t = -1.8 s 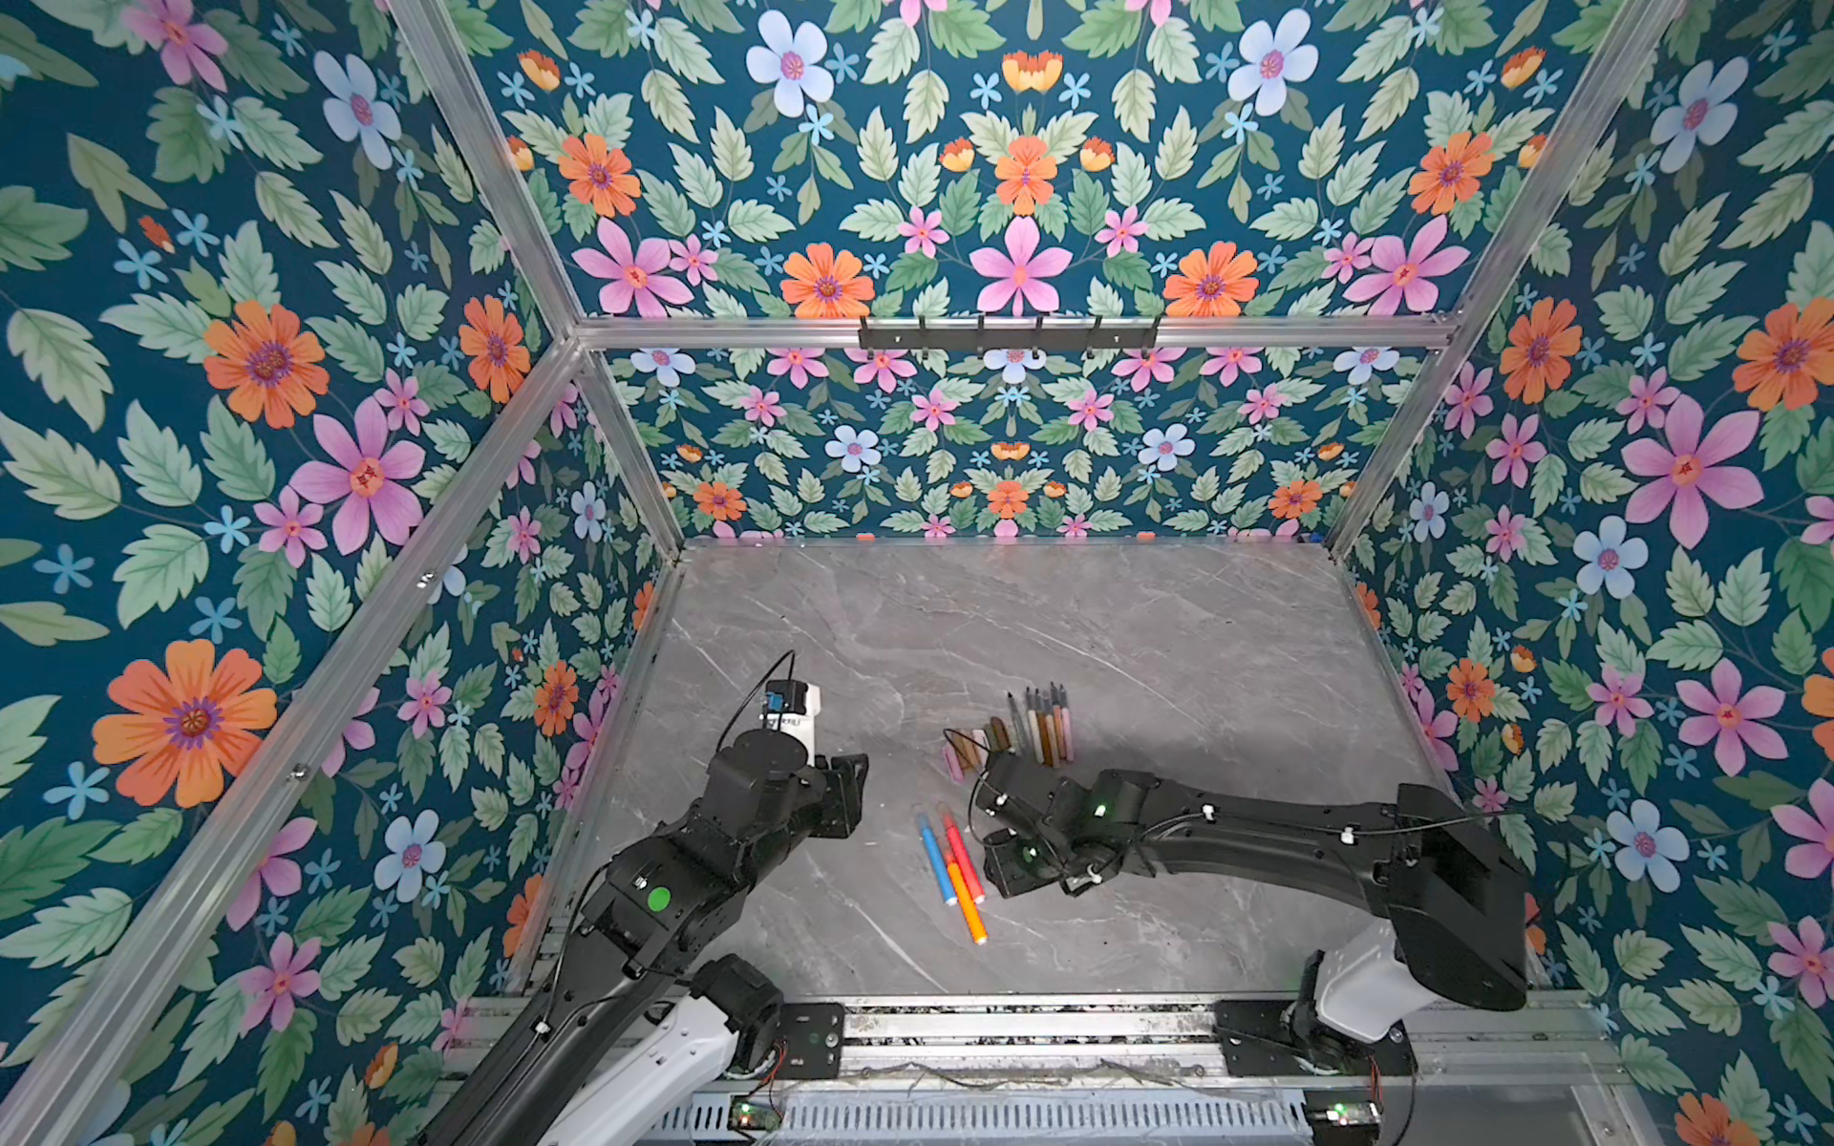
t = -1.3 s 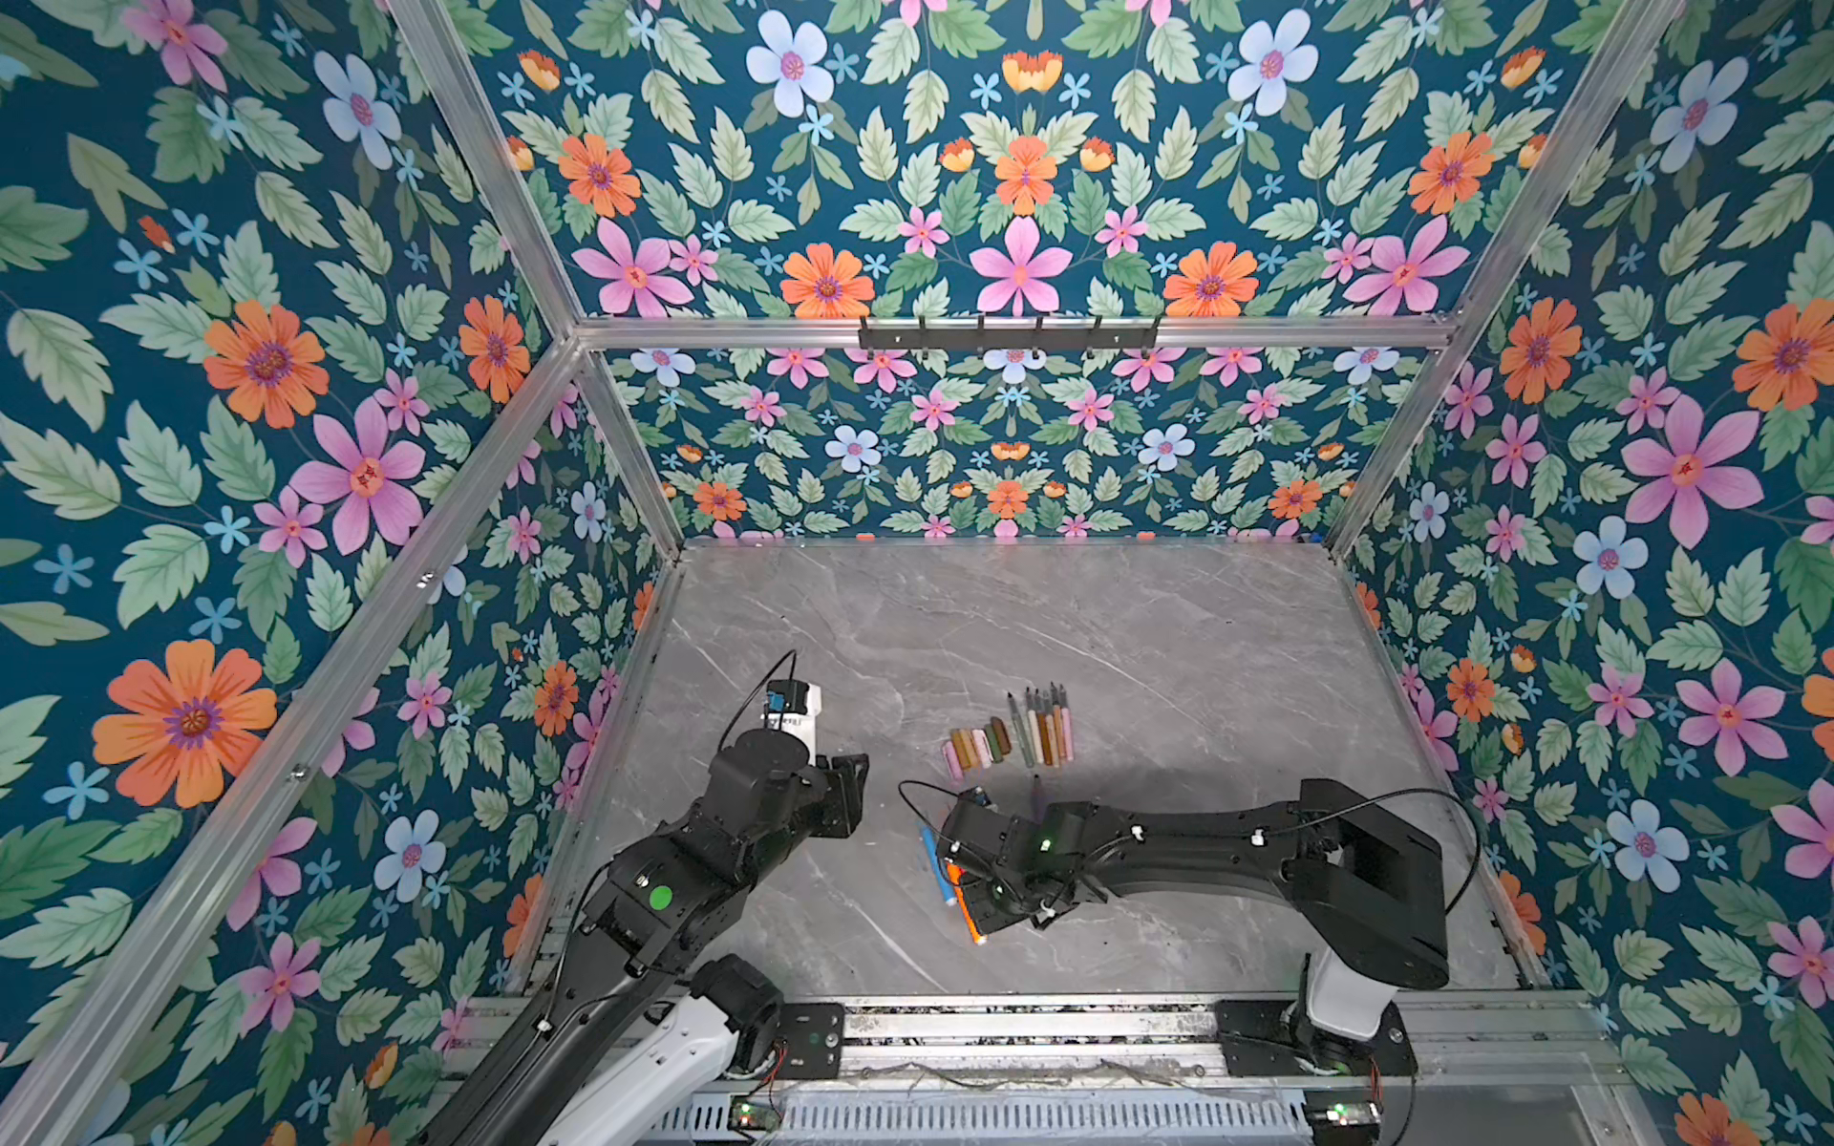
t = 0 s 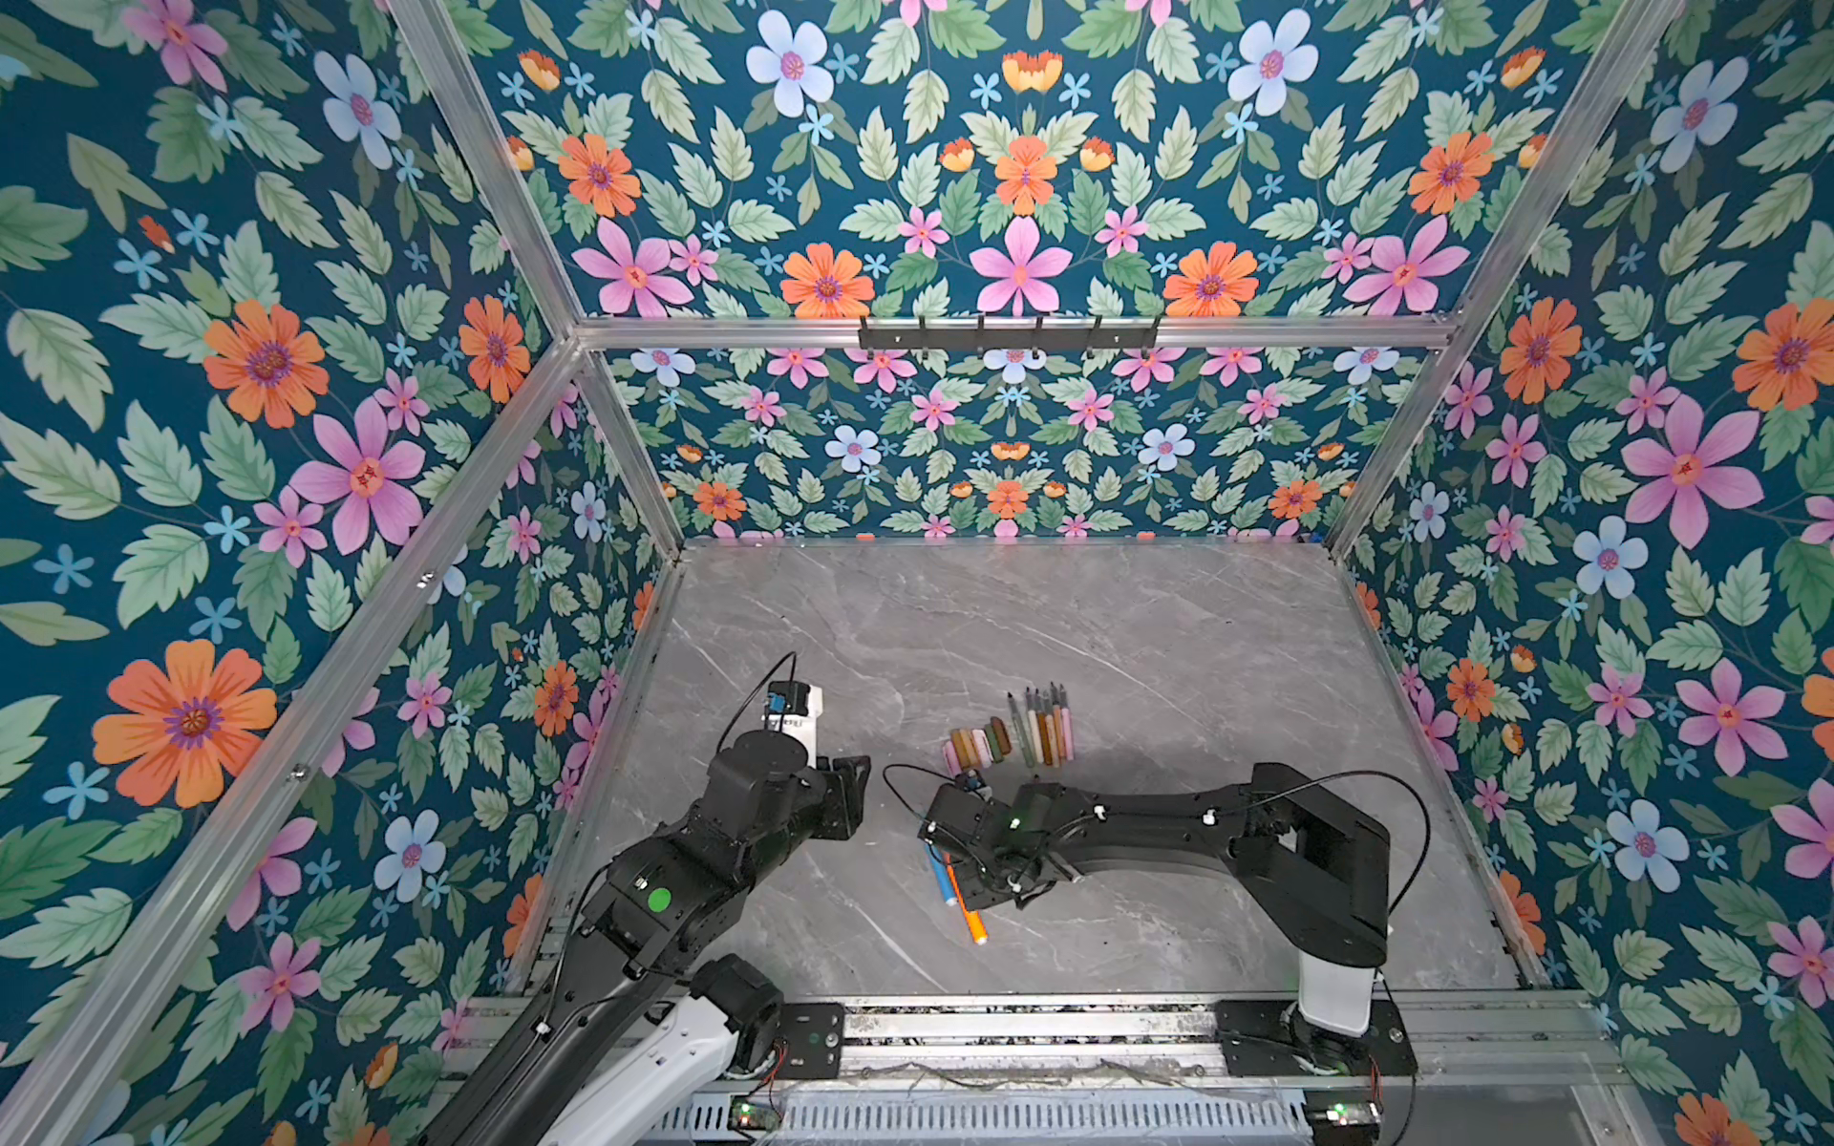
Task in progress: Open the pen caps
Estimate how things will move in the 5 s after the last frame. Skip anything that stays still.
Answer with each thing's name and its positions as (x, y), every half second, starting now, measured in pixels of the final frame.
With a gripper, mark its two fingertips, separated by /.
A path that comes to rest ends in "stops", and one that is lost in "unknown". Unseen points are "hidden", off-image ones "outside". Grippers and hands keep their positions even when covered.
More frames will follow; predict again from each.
pink highlighter pen: hidden hidden hidden (1029, 837) (1026, 841) (1022, 847) (1018, 851) (1012, 851) (1014, 852) (1018, 868) (1048, 886)
translucent pink pen cap: hidden hidden hidden (1017, 794) (1013, 798) (1009, 804) (1005, 806) (1003, 802) (1005, 801) (993, 766) (964, 730)
robot's left gripper: (832, 763)/(870, 765) (832, 763)/(870, 765) (832, 763)/(870, 764) (877, 778)/(910, 779) (986, 804)/(1009, 803) (991, 803)/(1015, 799) (999, 797)/(1018, 794) (1009, 792)/(1010, 792) (1011, 795)/(1016, 794) (1017, 791)/(1022, 790) (981, 709)/(985, 706)
robot's right gripper: (979, 881)/(997, 875) (979, 875)/(989, 872) (980, 861)/(989, 858) (1027, 864)/(1035, 861) (1033, 861)/(1041, 859) (1028, 871)/(1035, 869) (1014, 882)/(1022, 879) (1009, 882)/(1016, 880) (1005, 871)/(1025, 865) (1005, 856)/(1010, 855) (1031, 911)/(1038, 908)

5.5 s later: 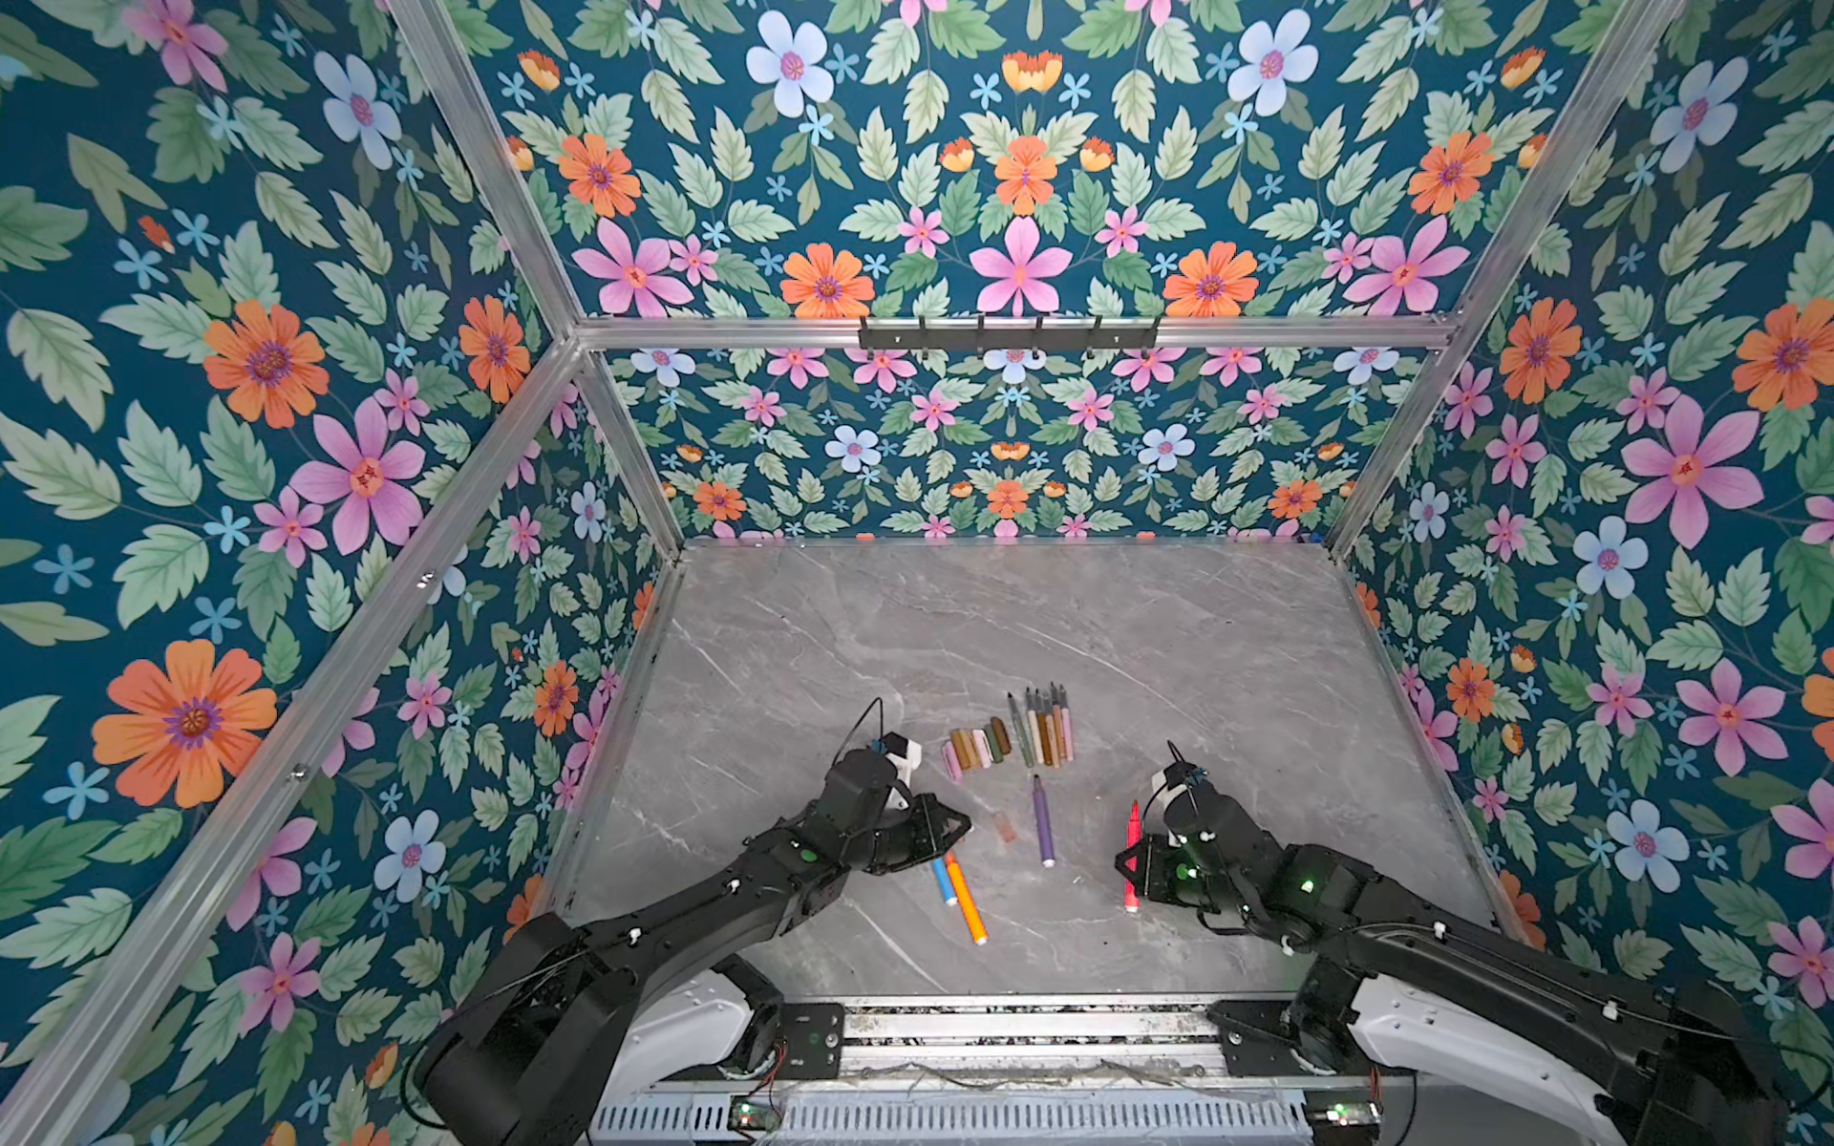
pink highlighter pen: (1132, 854) (1137, 865) (1144, 876) (1146, 882) (1126, 874) (1089, 837) (1076, 827) (1068, 825) stops
translucent pink pen cap: (966, 822) (986, 830) (999, 832) stops
robot's left gripper: (960, 824)/(966, 822) (979, 834)/(986, 831) (987, 833)/(997, 830) (987, 830)/(1002, 825) (993, 802)/(1007, 798) (883, 760)/(903, 763) (856, 781)/(876, 785) stops
robot's right gripper: (1117, 864)/(1124, 865) (1120, 877)/(1127, 878) (1132, 887)/(1139, 888) (1134, 891)/(1142, 892) (1114, 881)/(1122, 882) (1075, 843)/(1083, 843) (1060, 831)/(1067, 832) stops

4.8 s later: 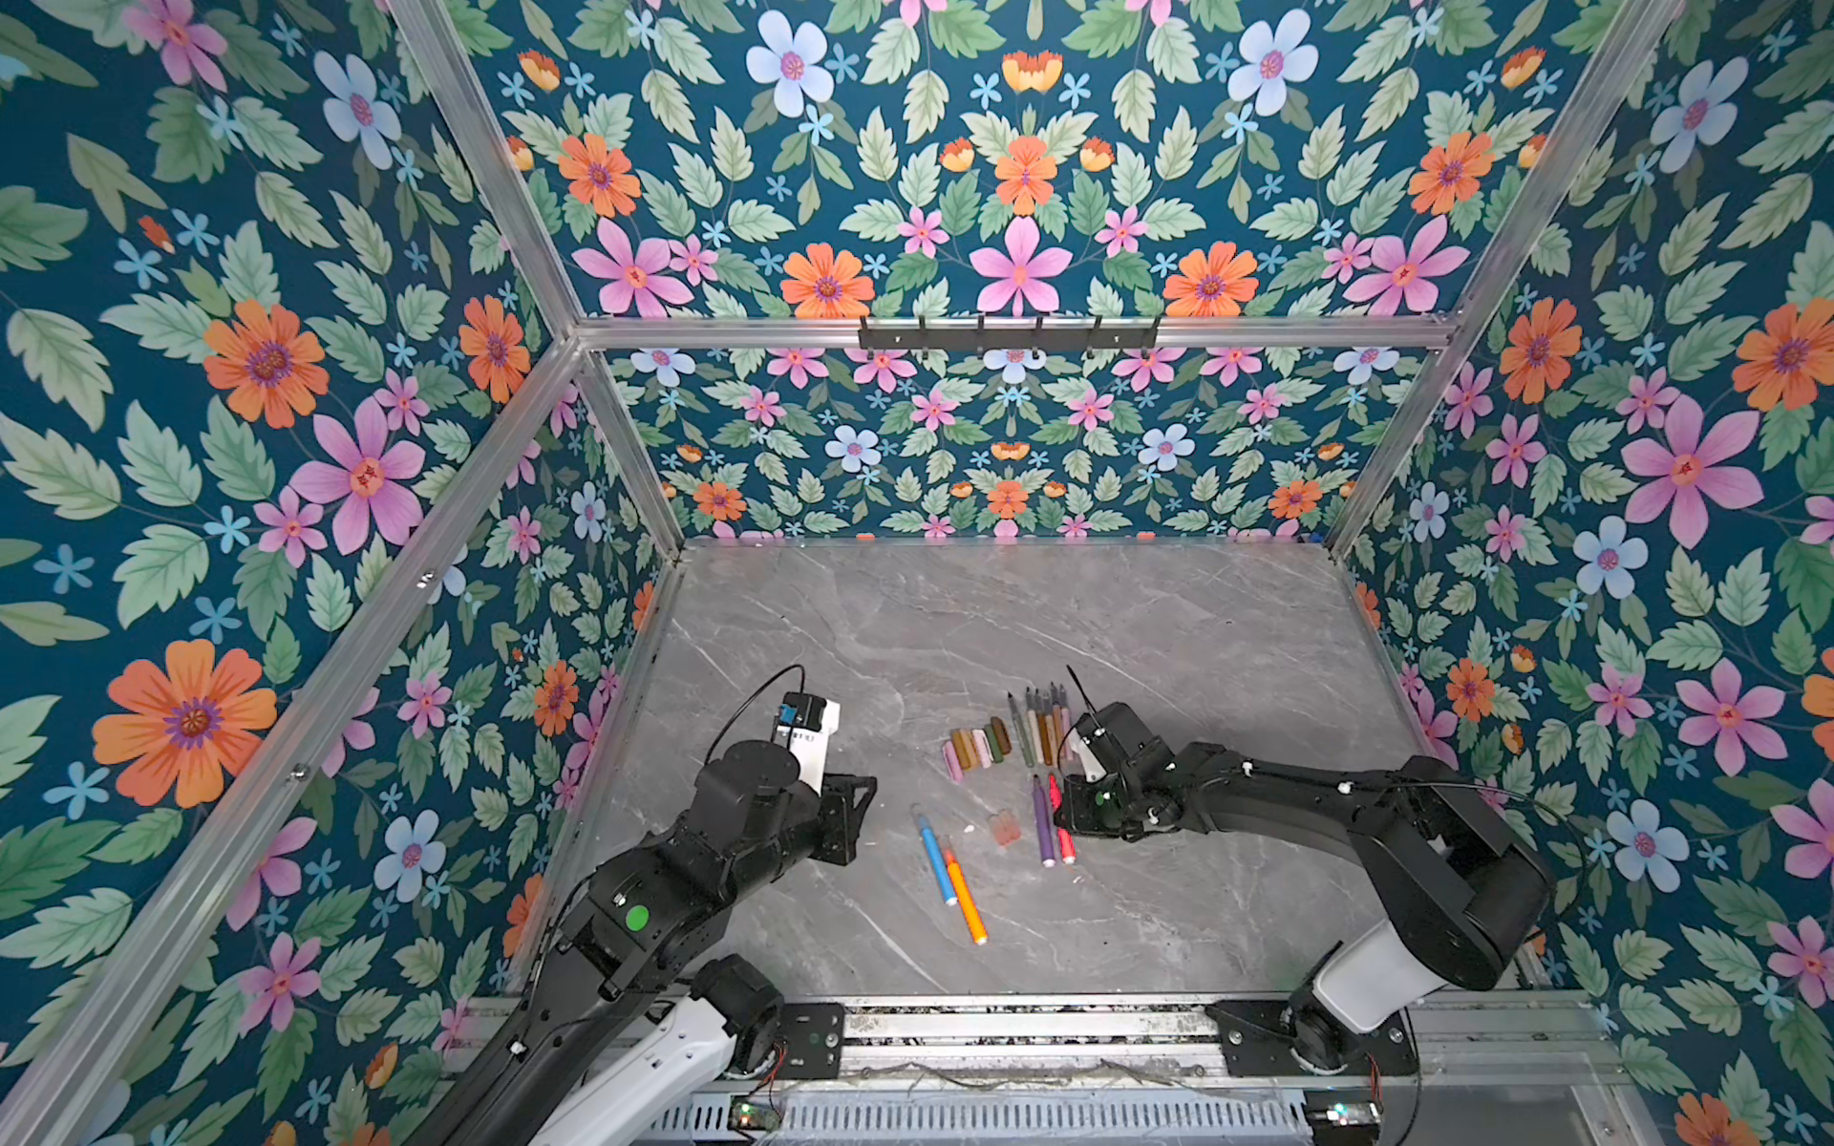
orange highlighter pen: (963, 894) (963, 894) (963, 894) (963, 894) (963, 894) (963, 894) hidden hidden hidden (971, 839) (977, 834)
translucent orange pen cap: (949, 851) (949, 851) (949, 851) (949, 851) (949, 851) (949, 851) hidden hidden hidden (954, 796) (960, 790)
robot's left gripper: (858, 782)/(877, 786) (859, 783)/(878, 787) (859, 783)/(877, 787) (860, 784)/(878, 787) (859, 784)/(877, 787) (860, 784)/(878, 788) (860, 784)/(878, 788) (859, 785)/(877, 788) (859, 785)/(878, 788) (870, 784)/(897, 789) (938, 791)/(958, 788)
robot's right gripper: (1057, 818)/(1066, 819) (1055, 820)/(1064, 821) (1053, 818)/(1064, 819) (1051, 817)/(1064, 818) (1058, 806)/(1077, 808) (986, 902)/(1006, 893) (970, 916)/(991, 906) (972, 916)/(989, 909) (976, 902)/(987, 897) (980, 877)/(991, 872) (985, 870)/(995, 866)

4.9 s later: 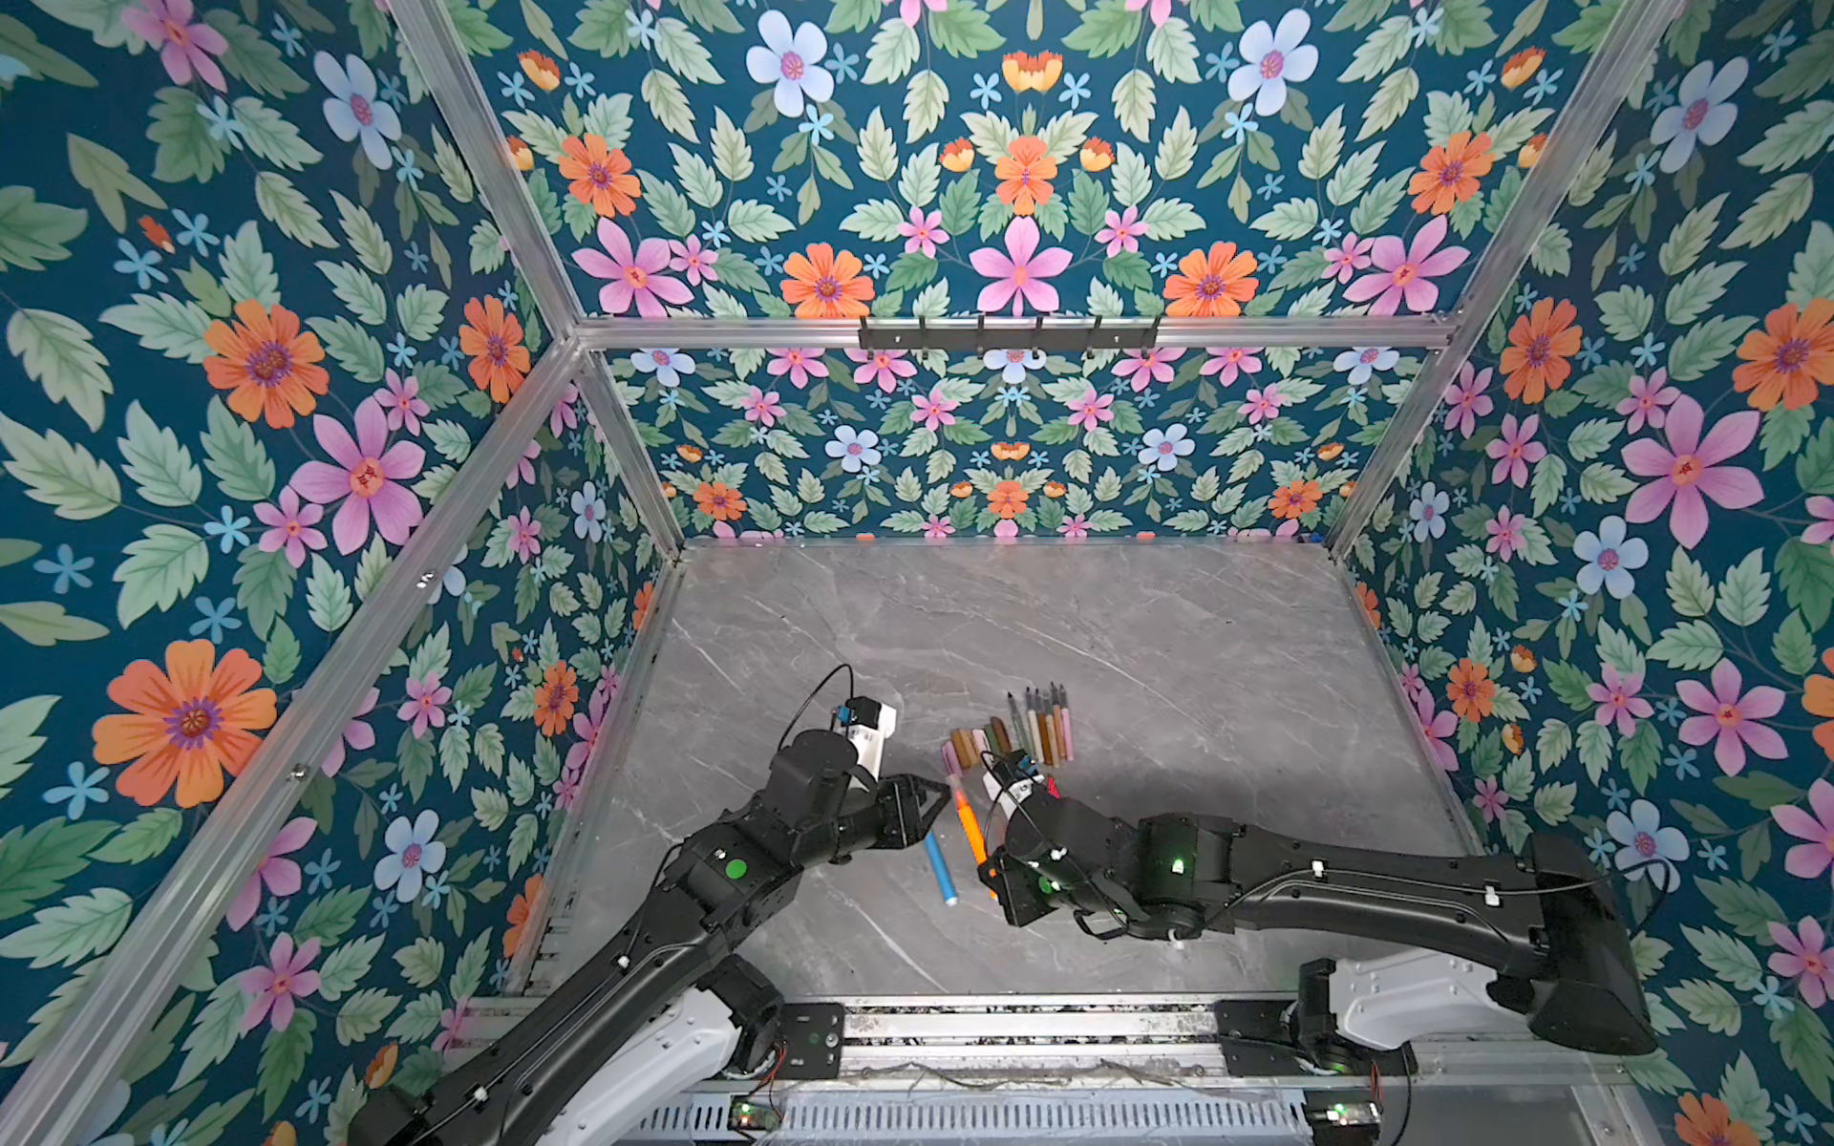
orange highlighter pen: (974, 834) (989, 837) (990, 837) (992, 837) (994, 839) (996, 839) (1004, 869) (1060, 859) (1118, 852) (1156, 873) (1166, 878)
translucent orange pen cap: (957, 791) (971, 788) (973, 788) (975, 788) (977, 788) (979, 786) (968, 727) (955, 739) (963, 792) (982, 822) (989, 831)
robot's left gripper: (927, 794)/(949, 793) (956, 776)/(973, 772) (966, 778)/(980, 773) (975, 778)/(986, 774) (982, 778)/(985, 777) (986, 780)/(990, 779) (983, 745)/(988, 743) (957, 746)/(961, 744) (953, 809)/(959, 807) (972, 833)/(978, 830) (988, 833)/(994, 831)
robot's right gripper: (983, 871)/(993, 866) (994, 870)/(1004, 866) (996, 868)/(1006, 864) (994, 868)/(1004, 864) (990, 869)/(1011, 860) (985, 839)/(1016, 831) (985, 854)/(992, 851) (1041, 859)/(1049, 857) (1122, 858)/(1129, 858) (1148, 877)/(1155, 877) (1160, 882)/(1168, 882)

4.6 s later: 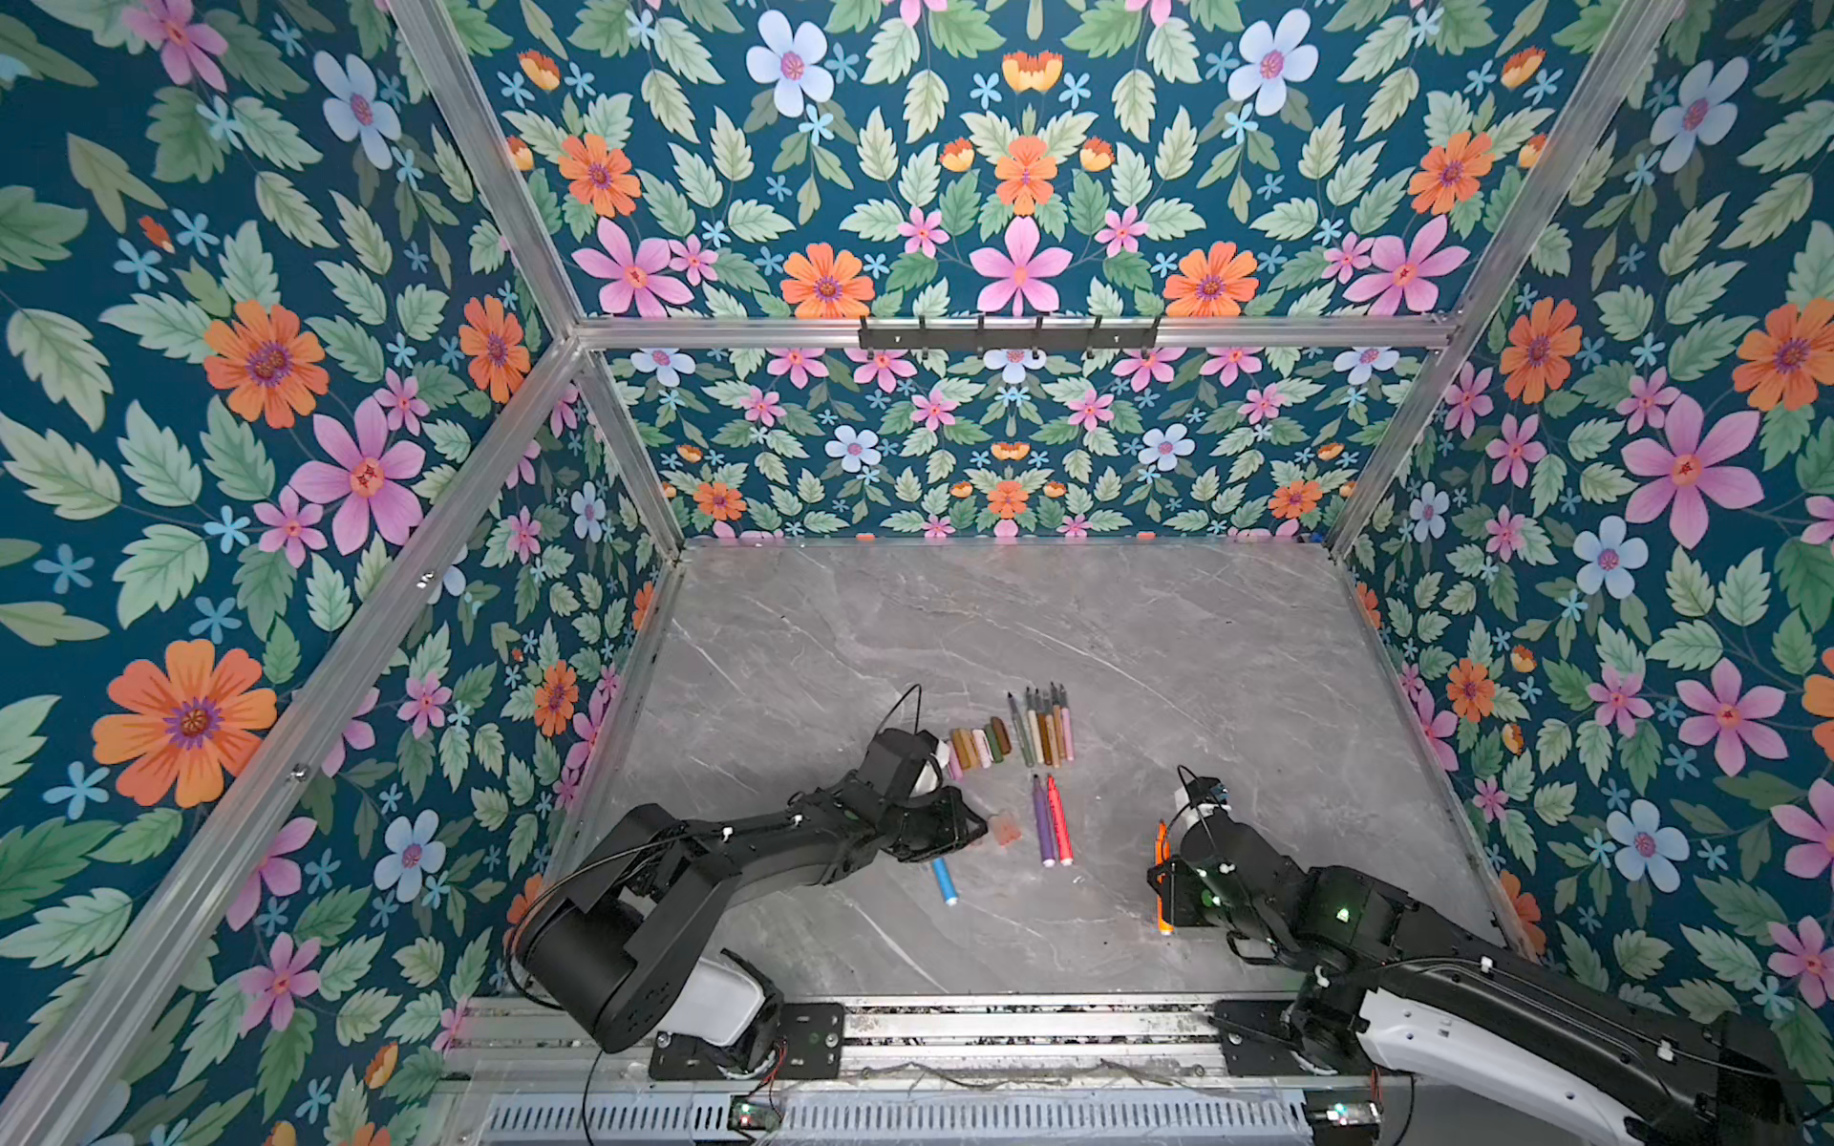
orange highlighter pen: (1163, 877) (1167, 879) (1170, 881) (1168, 879) (1149, 862) (1103, 828) (1086, 825) (1081, 824) stops
robot's left gripper: (978, 830)/(984, 828) (989, 833)/(995, 831) (985, 836)/(997, 832) (984, 835)/(998, 829) (973, 739)/(987, 738) (822, 760)/(849, 762) stops
robot's right gripper: (1151, 878)/(1159, 878) (1162, 883)/(1169, 883) (1162, 884)/(1170, 884) (1160, 883)/(1168, 884) (1137, 864)/(1145, 864) (1092, 831)/(1099, 832) (1076, 823)/(1083, 823) (1065, 817)/(1085, 818) (1089, 836)/(1100, 836) stops

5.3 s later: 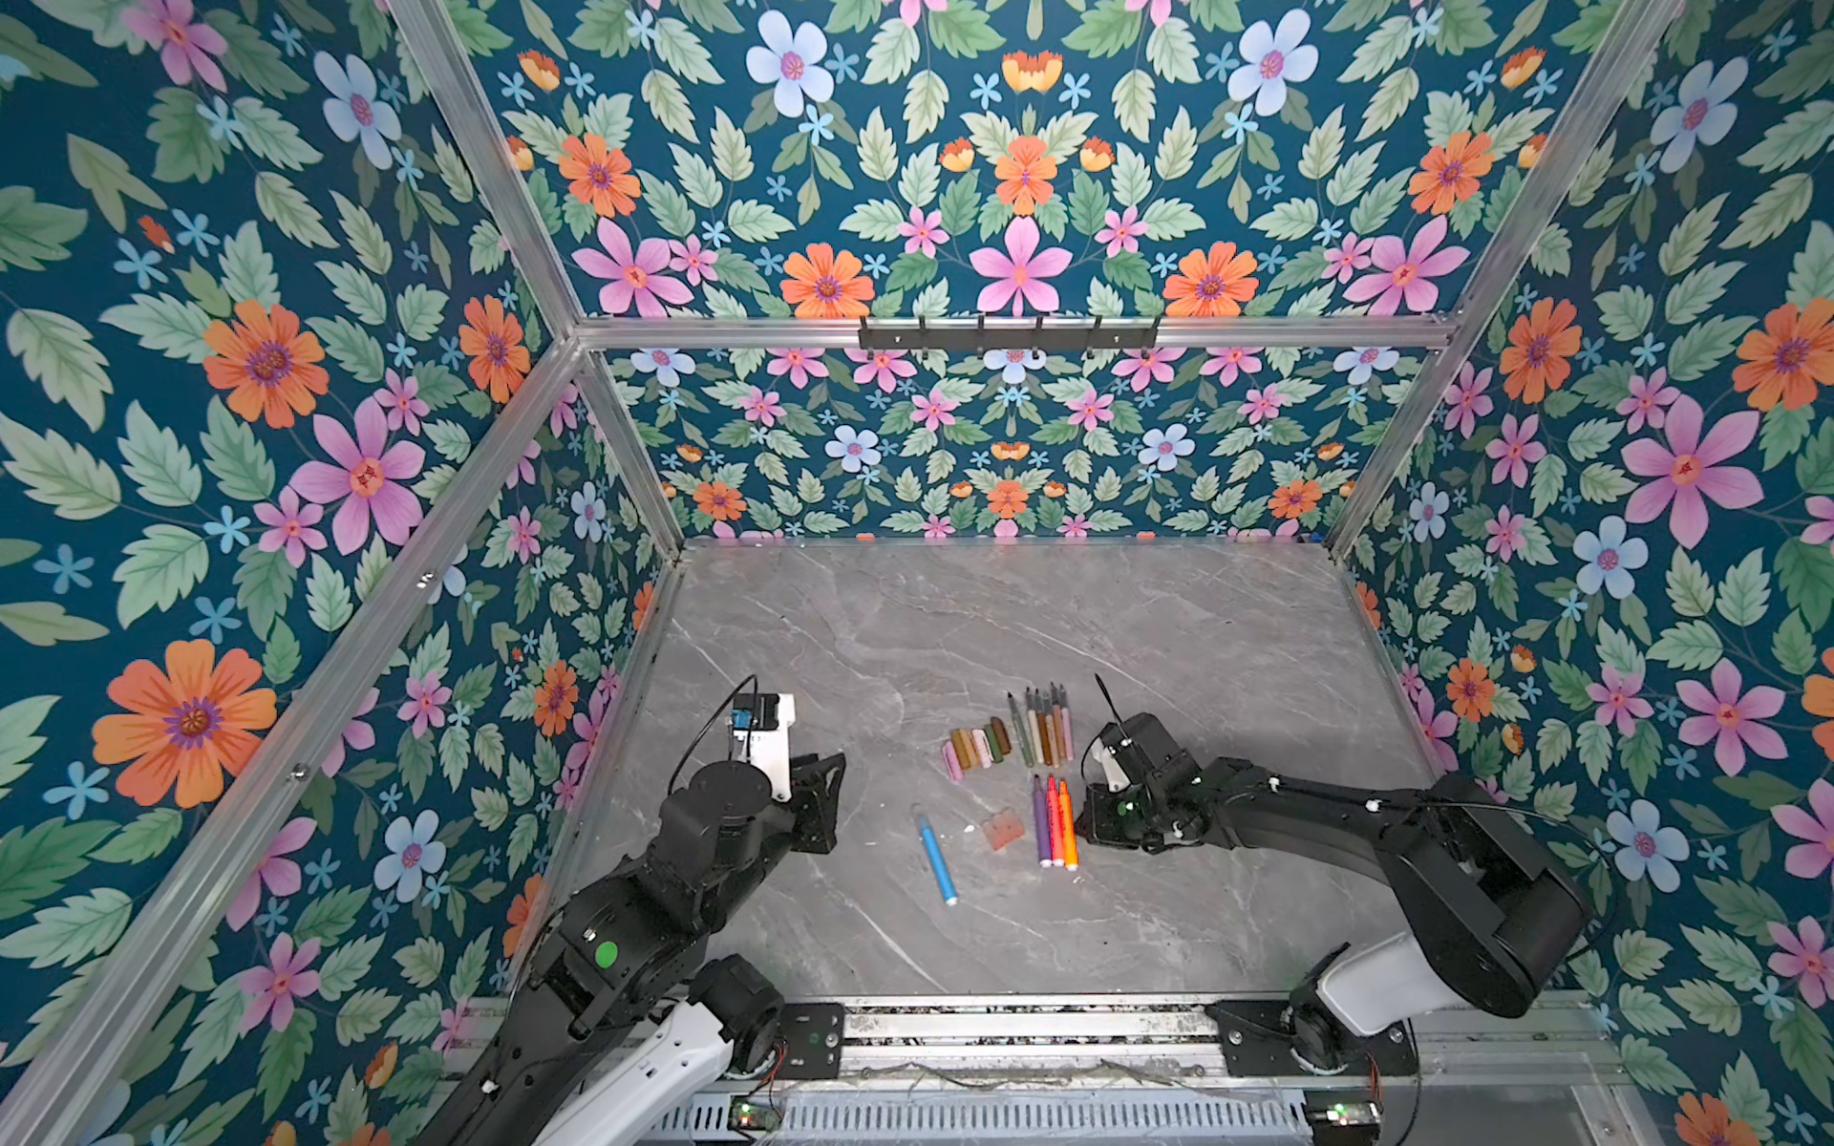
robot's left gripper: (822, 760)/(845, 762) (821, 760)/(845, 762) (820, 760)/(845, 762) (820, 760)/(844, 761) (814, 759)/(837, 759) (801, 759)/(824, 759) (808, 762)/(830, 763) (816, 763)/(838, 764) (826, 764)/(850, 766) (829, 765)/(857, 767) (897, 779)/(924, 782)
robot's right gripper: (1077, 827)/(1085, 828) (1073, 819)/(1081, 820) (1093, 823)/(1096, 823) (1097, 849)/(1100, 849) (990, 896)/(993, 895) (920, 903)/(940, 894) (944, 893)/(964, 884) (945, 881)/(952, 878) (975, 891)/(982, 889) (956, 912)/(963, 910) (972, 931)/(978, 928)

